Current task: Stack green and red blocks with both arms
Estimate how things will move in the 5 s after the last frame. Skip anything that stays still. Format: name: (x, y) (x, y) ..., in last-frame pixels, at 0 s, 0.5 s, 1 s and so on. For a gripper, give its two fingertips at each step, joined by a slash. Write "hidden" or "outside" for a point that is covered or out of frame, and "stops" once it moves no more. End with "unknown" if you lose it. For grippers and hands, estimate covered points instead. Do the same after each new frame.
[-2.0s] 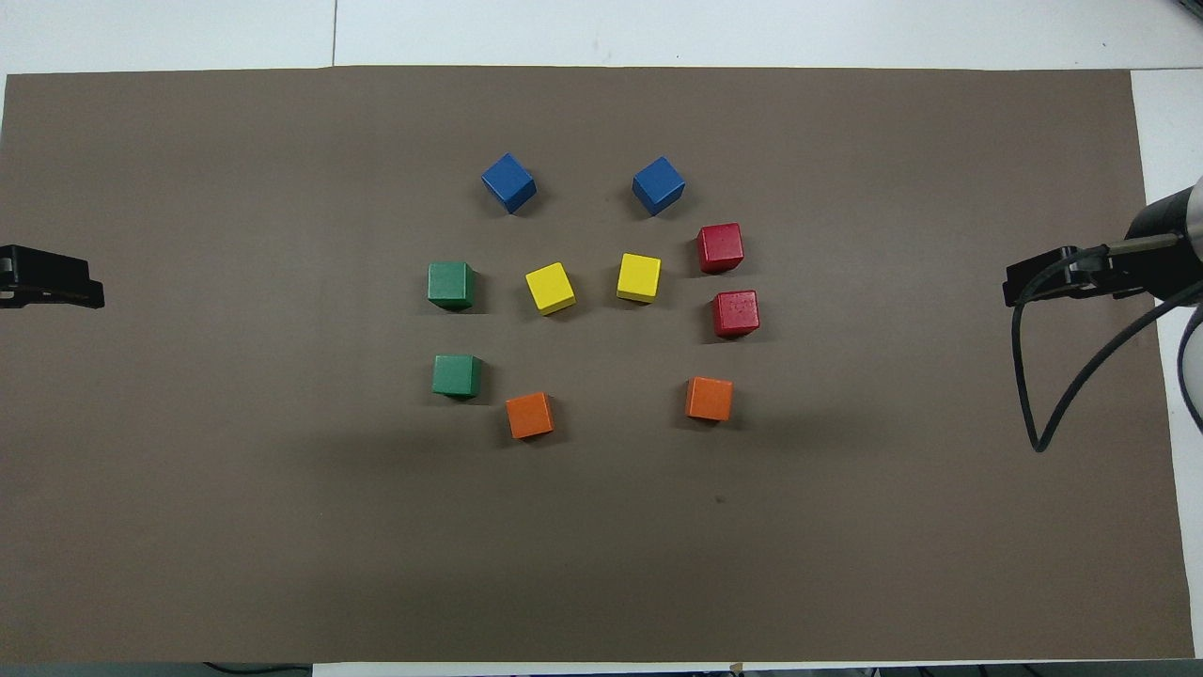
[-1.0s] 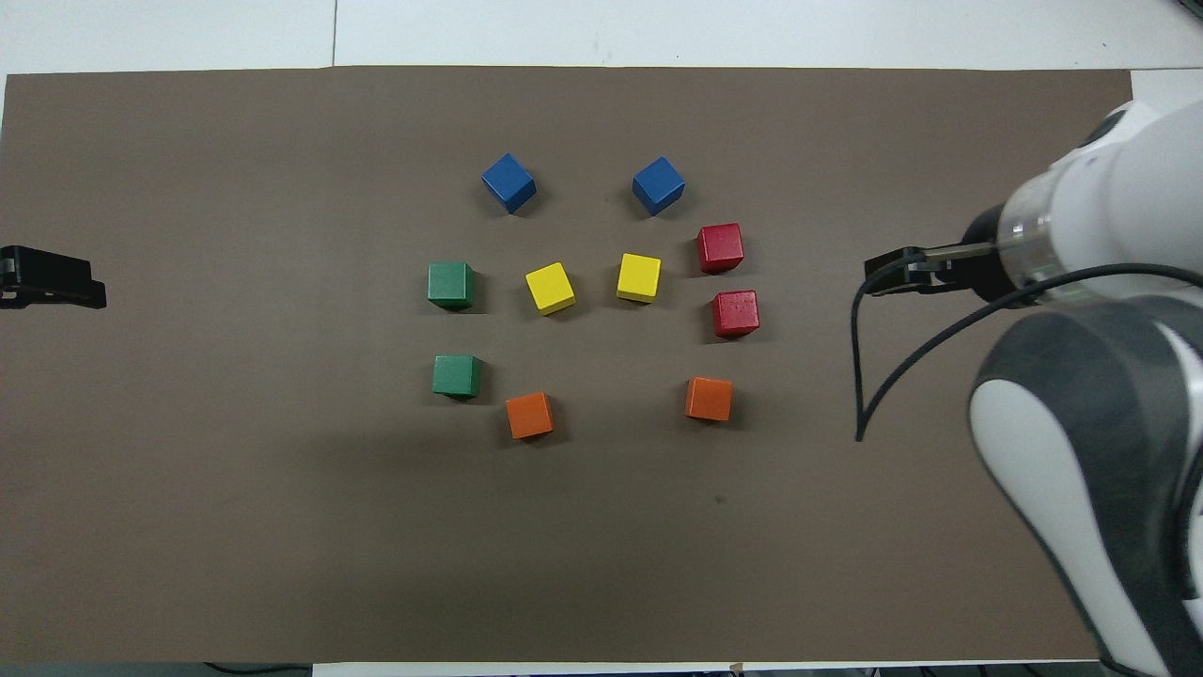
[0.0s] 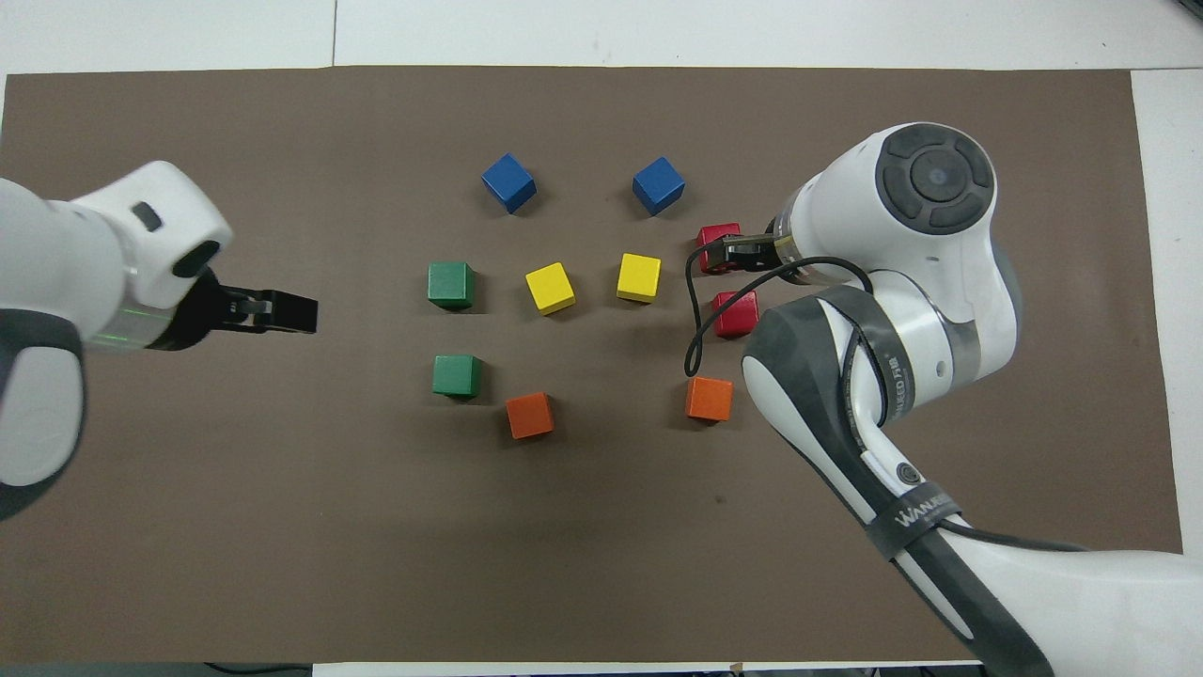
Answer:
green block: (455, 376) (455, 376) (455, 376) (455, 376) (455, 376) (455, 376) (430, 365) (399, 352) (163, 350) (105, 374) (176, 384)
red block: (735, 312) (735, 312) (735, 312) (735, 312) (738, 308) (807, 270) (882, 255) (944, 252) (941, 262) (935, 268) (929, 271)
robot's left gripper: (381, 341)/(299, 331) (456, 358)/(386, 343) (461, 352)/(394, 339) (470, 352)/(405, 345) (481, 359)/(417, 353) (485, 365)/(428, 360) (475, 366)/(439, 363) (416, 338)/(375, 337) (154, 340)/(106, 338) (153, 364)/(111, 362) (197, 372)/(159, 371)
robot's right gripper: (795, 263)/(721, 263) (792, 287)/(722, 287) (793, 305)/(724, 306) (784, 310)/(718, 310) (763, 317)/(712, 319) (824, 276)/(784, 280) (988, 252)/(946, 258) (976, 257)/(936, 263) (963, 265)/(924, 270) (956, 271)/(918, 276) (953, 273)/(915, 278)

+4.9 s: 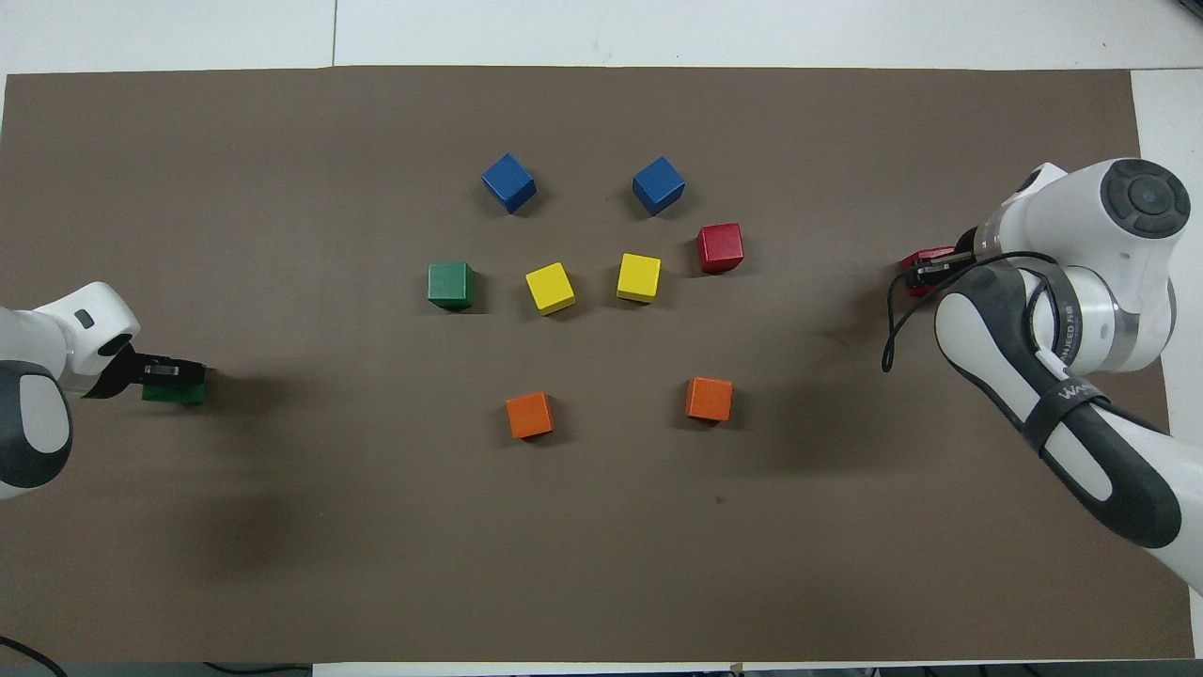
green block: (449, 284) (449, 284) (449, 284) (449, 284) (449, 284) (449, 284) (449, 284) (449, 284) (447, 288) (392, 289) (204, 319)
red block: (720, 246) (720, 246) (720, 246) (720, 246) (720, 246) (720, 246) (720, 246) (725, 247) (817, 228) (982, 239) (965, 238)
robot's left gripper: (192, 371)/(155, 369) (199, 373)/(162, 373) (204, 362)/(148, 362) (223, 279)/(149, 276) (389, 237)/(316, 239) (460, 243)/(394, 239) (470, 260)/(405, 253) (476, 276)/(413, 270) (466, 283)/(428, 279) (428, 276)/(389, 274) (179, 300)/(131, 299)
robot's right gripper: (953, 273)/(915, 278) (972, 268)/(906, 277) (989, 221)/(908, 229) (786, 233)/(712, 244) (759, 226)/(691, 232) (765, 229)/(698, 233) (754, 232)/(689, 236) (744, 244)/(694, 247) (844, 224)/(800, 227) (1007, 235)/(965, 239) (963, 232)/(923, 236)

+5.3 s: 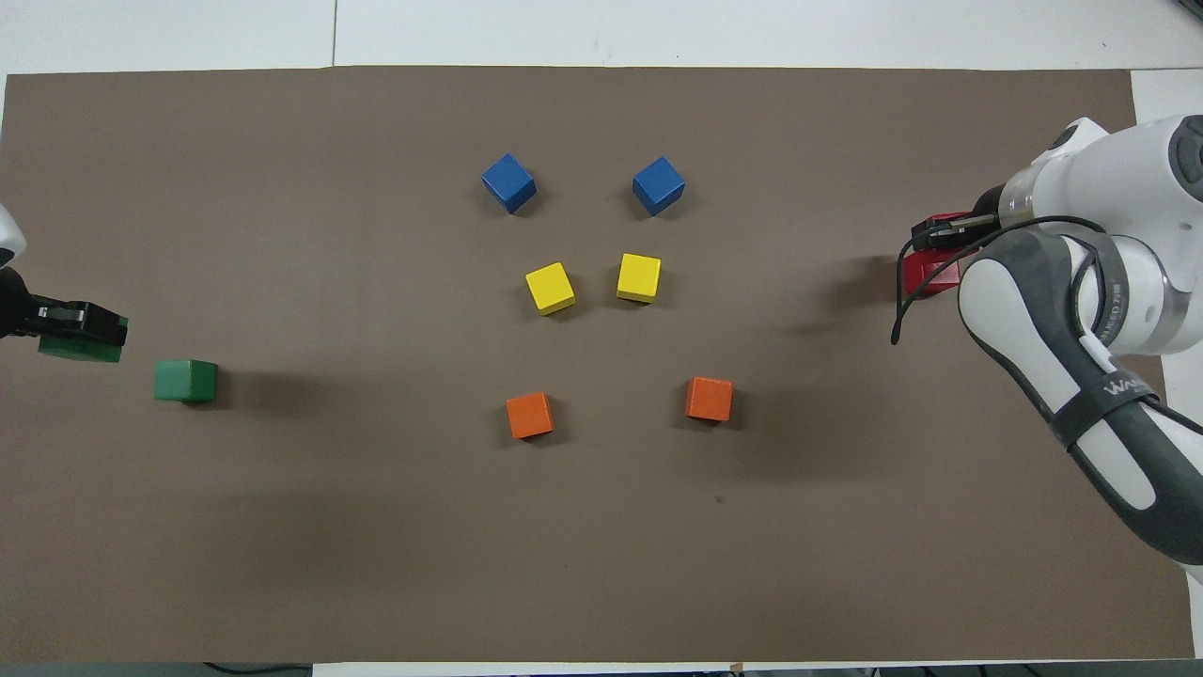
green block: (83, 338) (128, 365) (143, 376) (150, 378) stops
robot's left gripper: (113, 338)/(67, 336) (159, 364)/(117, 363) (170, 374)/(129, 372) (173, 374)/(132, 373) (176, 372)/(136, 371) (176, 372)/(136, 371) (185, 375)/(116, 373) (73, 319)/outside (41, 285)/outside (94, 310)/outside (63, 308)/outside
robot's right gripper: (959, 239)/(919, 243) (966, 251)/(927, 251) (961, 259)/(922, 258) (963, 260)/(924, 260) (966, 260)/(927, 260) (967, 258)/(928, 258) (967, 259)/(928, 258) (967, 259)/(928, 259) (966, 260)/(927, 260) (979, 269)/(912, 269) (988, 251)/(917, 253)

